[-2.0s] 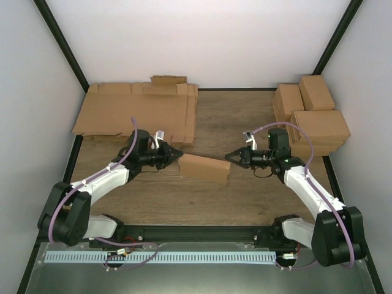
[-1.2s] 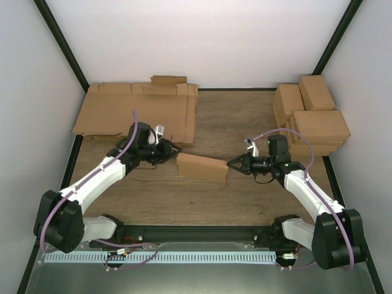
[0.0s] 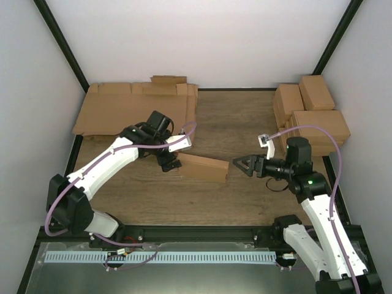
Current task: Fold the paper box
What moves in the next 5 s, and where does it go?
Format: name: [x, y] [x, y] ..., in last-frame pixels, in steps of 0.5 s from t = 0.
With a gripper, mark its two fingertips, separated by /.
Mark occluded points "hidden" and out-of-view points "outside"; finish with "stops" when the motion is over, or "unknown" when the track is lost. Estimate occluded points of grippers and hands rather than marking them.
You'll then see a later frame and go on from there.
folded brown cardboard box: [203, 168] [203, 168] [204, 165] [215, 148] [235, 135] [258, 130] [261, 128] [260, 128] [258, 132] [257, 133] [261, 125]
robot's left gripper: [173, 144]/[180, 166] [180, 150]/[183, 169] [185, 159]/[185, 166] [190, 152]/[191, 160] [215, 142]/[218, 149] [244, 137]/[245, 143] [242, 136]/[243, 143] [239, 135]/[241, 142] [238, 139]/[240, 146] [231, 136]/[237, 151] [202, 146]/[218, 167]
robot's right gripper: [234, 161]/[243, 160] [235, 163]/[246, 159] [238, 161]/[251, 156] [244, 149]/[259, 158] [252, 146]/[256, 165] [302, 121]/[306, 140] [272, 130]/[277, 152] [267, 127]/[269, 143] [263, 132]/[264, 142] [260, 133]/[261, 140] [262, 125]/[263, 132]

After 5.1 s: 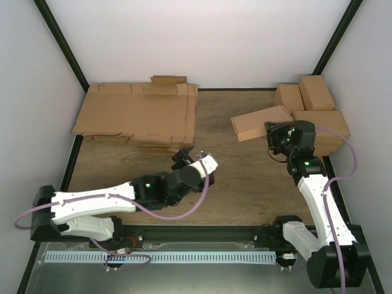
folded brown cardboard box: [262, 123] [296, 120] [322, 120] [329, 122] [328, 126] [324, 129] stops
robot's left gripper: [193, 148]/[212, 169] [184, 155]/[205, 170] [196, 162]/[214, 177] [201, 160]/[219, 176] [203, 160]/[221, 176] [203, 161]/[221, 177] [203, 161]/[221, 177] [203, 162]/[221, 178] [204, 159]/[222, 175] stops
robot's right gripper: [267, 123]/[268, 130] [315, 113]/[314, 120] [329, 120]/[328, 126] [334, 124]/[333, 130] [333, 126]/[331, 132] [335, 124]/[332, 144] [337, 128]/[334, 149] [334, 122]/[332, 141] [337, 120]/[334, 143] [342, 123]/[342, 147] [336, 151]/[336, 151]

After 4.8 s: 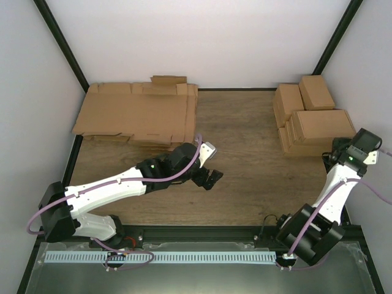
robot's left gripper: [204, 159]/[222, 175] [205, 159]/[223, 175] [205, 160]/[223, 175] [205, 160]/[223, 175] [204, 160]/[222, 175] [204, 161]/[222, 176] [202, 161]/[221, 176] [202, 161]/[220, 176] [184, 154]/[205, 166] [125, 152]/[148, 150] [111, 149]/[134, 143]
robot's right gripper: [341, 146]/[341, 148] [330, 153]/[330, 153] [332, 142]/[329, 152] [333, 135]/[329, 154] [336, 137]/[333, 152] [310, 144]/[310, 144] [310, 134]/[309, 143] [311, 133]/[311, 143] [292, 136]/[300, 146] [243, 154]/[262, 153] [249, 152]/[271, 148]

